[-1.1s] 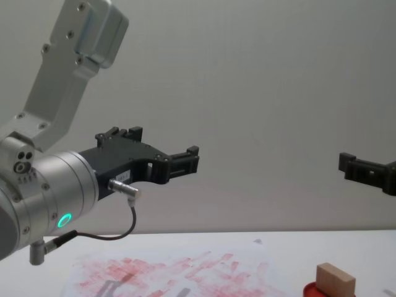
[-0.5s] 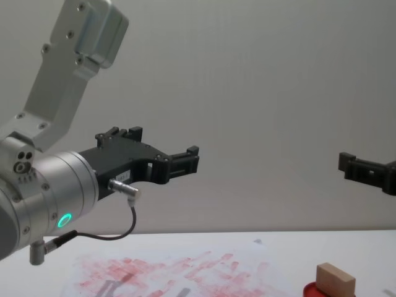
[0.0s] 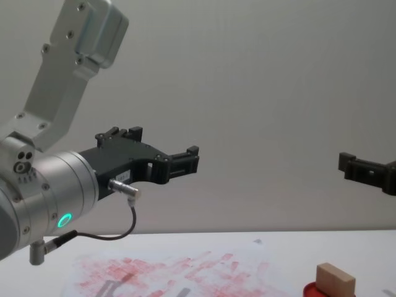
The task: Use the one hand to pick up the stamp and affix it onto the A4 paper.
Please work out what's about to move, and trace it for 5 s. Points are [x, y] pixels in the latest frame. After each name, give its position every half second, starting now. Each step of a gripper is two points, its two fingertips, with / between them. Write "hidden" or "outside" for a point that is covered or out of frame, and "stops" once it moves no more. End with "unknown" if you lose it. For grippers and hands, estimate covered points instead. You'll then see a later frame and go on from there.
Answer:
wooden block stamp: [335, 282] [335, 282] [335, 282] [335, 282] [335, 282] [335, 282] [333, 283] [330, 284] [312, 274] [272, 249] [231, 225]
robot's right gripper: [337, 165]/[391, 155] [337, 165]/[392, 155] [349, 188]/outside [348, 238]/outside [324, 268]/[373, 254] [302, 283]/[347, 265] [298, 288]/[334, 272] [308, 284]/[322, 278] [305, 273]/[314, 268] [261, 223]/[270, 219] [215, 222]/[223, 218]

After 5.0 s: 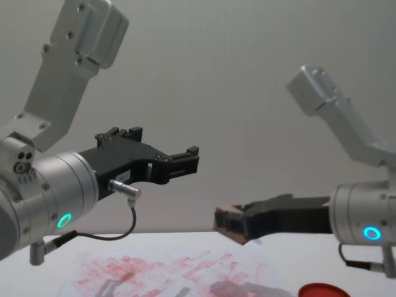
wooden block stamp: [231, 225] [222, 273] [220, 294] [220, 295] [228, 233] [287, 215] [325, 241] [331, 257] [326, 271] [326, 279] [327, 283]
robot's right gripper: [215, 222]/[223, 218] [204, 272]/[212, 267] outside/[211, 293] outside/[211, 293] [212, 231]/[221, 226] [271, 212]/[281, 208] [308, 237]/[318, 234] [315, 255]/[325, 251] [306, 270]/[315, 265] [308, 278]/[317, 274] [305, 285]/[322, 276]

